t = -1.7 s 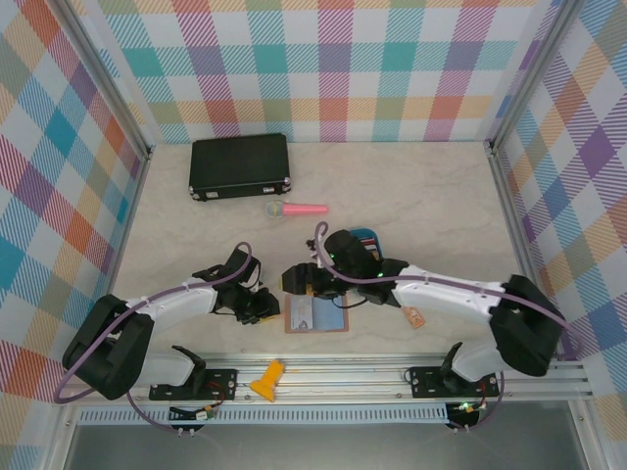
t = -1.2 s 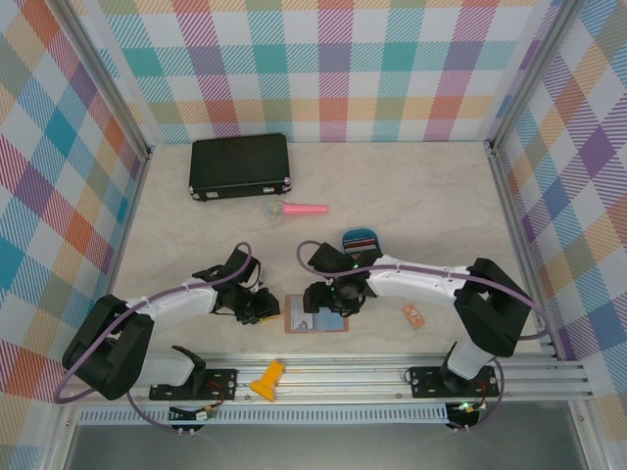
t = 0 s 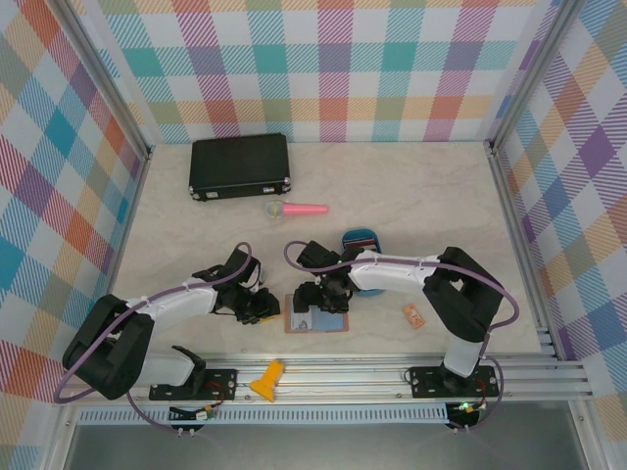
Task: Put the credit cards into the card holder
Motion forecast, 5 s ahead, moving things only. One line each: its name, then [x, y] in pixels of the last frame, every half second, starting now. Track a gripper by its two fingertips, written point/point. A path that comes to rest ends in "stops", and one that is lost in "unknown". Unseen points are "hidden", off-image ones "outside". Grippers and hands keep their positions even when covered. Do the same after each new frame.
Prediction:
robot's right gripper: [302, 312]/[328, 310] [291, 310]/[315, 311] [284, 306]/[306, 309] [276, 301]/[295, 304] [307, 302]/[334, 303] [306, 309]/[333, 309] [307, 309]/[334, 308] [305, 312]/[332, 311] [293, 311]/[319, 312] [286, 305]/[310, 308] [284, 307]/[307, 311]

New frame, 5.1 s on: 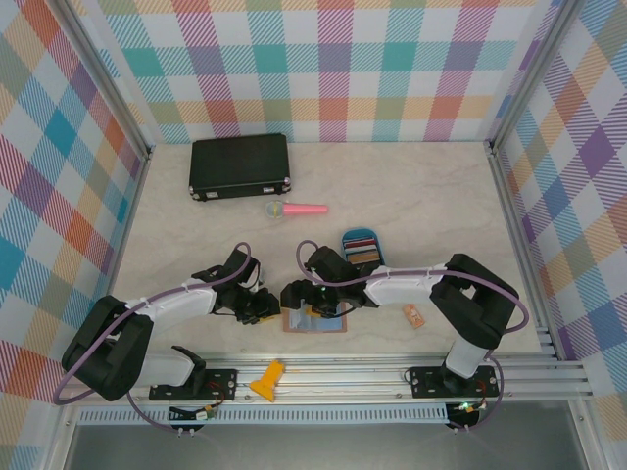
robot's left gripper: [271, 316]/[277, 314] [270, 316]/[276, 314] [269, 317]/[275, 315] [268, 317]/[274, 315] [267, 317]/[273, 315] [267, 317]/[273, 315] [267, 317]/[273, 315] [259, 310]/[276, 305] [257, 265]/[278, 264] stops
robot's right gripper: [283, 306]/[305, 311] [279, 305]/[300, 309] [273, 304]/[292, 310] [272, 305]/[290, 310] [272, 301]/[291, 306] [277, 299]/[296, 301] [278, 295]/[299, 296] [336, 265]/[357, 265] [367, 260]/[374, 235] [366, 281]/[359, 254] [367, 269]/[362, 254]

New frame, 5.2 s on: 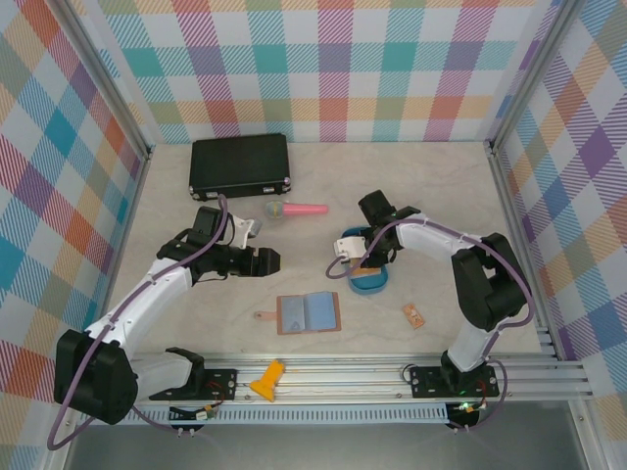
orange credit card: [364, 268] [364, 265] [355, 239] [345, 227] [339, 229] [340, 230] [342, 239] [342, 284] [337, 311] [325, 311] [316, 310]
robot's left gripper: [261, 264]/[280, 265] [262, 264]/[280, 265] [265, 257]/[280, 259] [307, 209]/[311, 209] [336, 233]/[336, 235] [334, 233]/[334, 233] [338, 234]/[338, 234] [274, 245]/[287, 239] [260, 308]/[277, 299] [265, 308]/[280, 299] [267, 310]/[280, 302]
robot's right gripper: [364, 262]/[362, 255] [367, 257]/[367, 255] [367, 243]/[368, 242] [350, 214]/[351, 214] [353, 223]/[353, 223] [352, 228]/[356, 232] [348, 236]/[349, 237] [356, 266]/[356, 267] [336, 312]/[337, 312] [324, 312]/[324, 312] [317, 315]/[318, 315]

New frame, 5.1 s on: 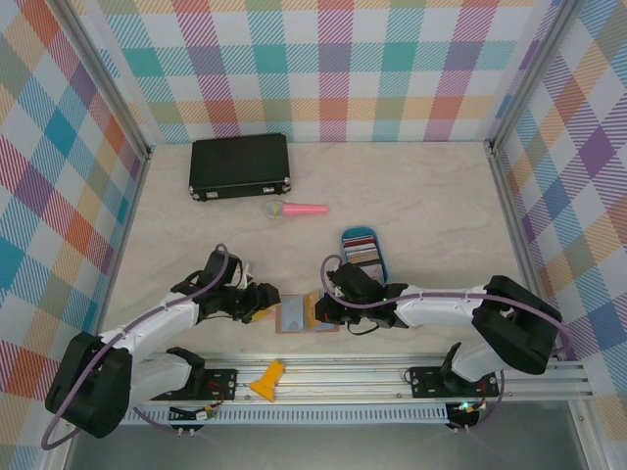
orange credit card: [315, 309] [312, 308] [313, 310] [311, 310] [309, 311] [307, 312] [304, 313] [301, 314] stops
robot's right gripper: [316, 314]/[317, 314] [312, 312]/[313, 312] [313, 315]/[313, 315] [312, 314]/[312, 314] [312, 315]/[313, 315] [313, 316]/[314, 316] [308, 318]/[309, 318] [305, 317]/[306, 318] [301, 318]/[312, 320] [308, 319]/[322, 320] [318, 308]/[319, 308]

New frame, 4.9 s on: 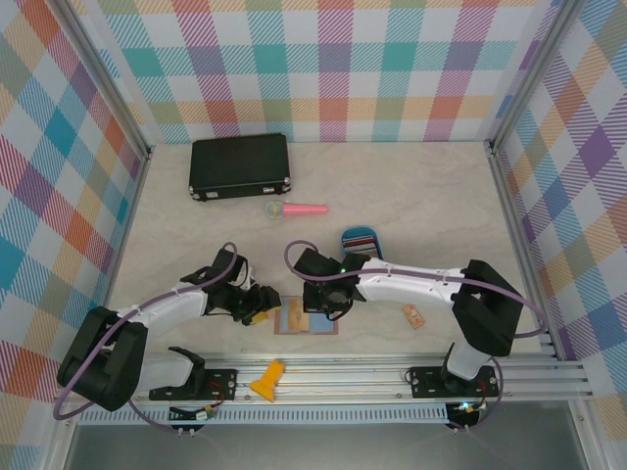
robot's left gripper: [266, 315]/[279, 307] [266, 315]/[279, 307] [266, 315]/[279, 307] [266, 315]/[279, 307] [266, 315]/[279, 307] [266, 315]/[279, 307] [266, 315]/[279, 307] [266, 315]/[279, 307] [262, 314]/[278, 305] [232, 302]/[250, 296] [242, 323]/[257, 316]
robot's right gripper: [316, 306]/[317, 306] [318, 315]/[318, 315] [313, 314]/[314, 314] [309, 315]/[310, 315] [302, 313]/[303, 313] [308, 311]/[309, 311] [307, 316]/[307, 316] [303, 317]/[304, 317] [313, 302]/[330, 302] [338, 300]/[356, 302] [334, 302]/[352, 304]

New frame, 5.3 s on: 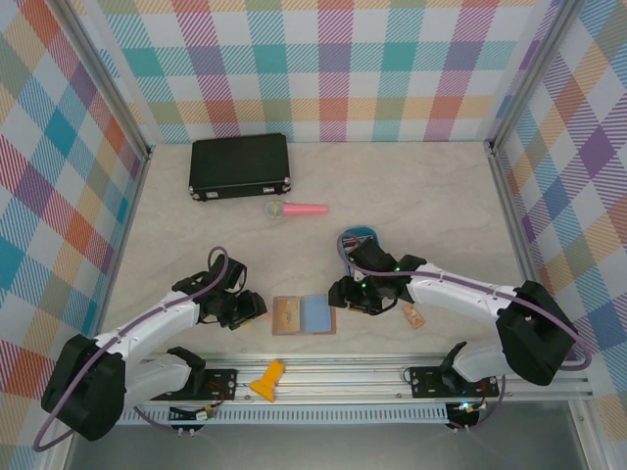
brown card holder with blue sleeves: [303, 314] [304, 314] [301, 314] [297, 314] [297, 314] [296, 313] [294, 314] [292, 316] [289, 315] stops
robot's left gripper: [249, 318]/[262, 312] [253, 316]/[263, 312] [260, 310]/[260, 310] [259, 300]/[259, 299] [272, 301]/[272, 301] [302, 300]/[302, 300] [316, 298]/[317, 298] [314, 308]/[323, 305] [307, 284]/[328, 282] [247, 289]/[274, 281] [256, 317]/[283, 302]
robot's right gripper: [333, 303]/[350, 306] [332, 303]/[349, 306] [336, 307]/[351, 310] [336, 320]/[338, 320] [326, 318]/[327, 318] [316, 315]/[317, 316] [322, 315]/[323, 316] [332, 313]/[335, 314] [339, 311]/[345, 313] [329, 307]/[345, 309] [316, 312]/[334, 314]

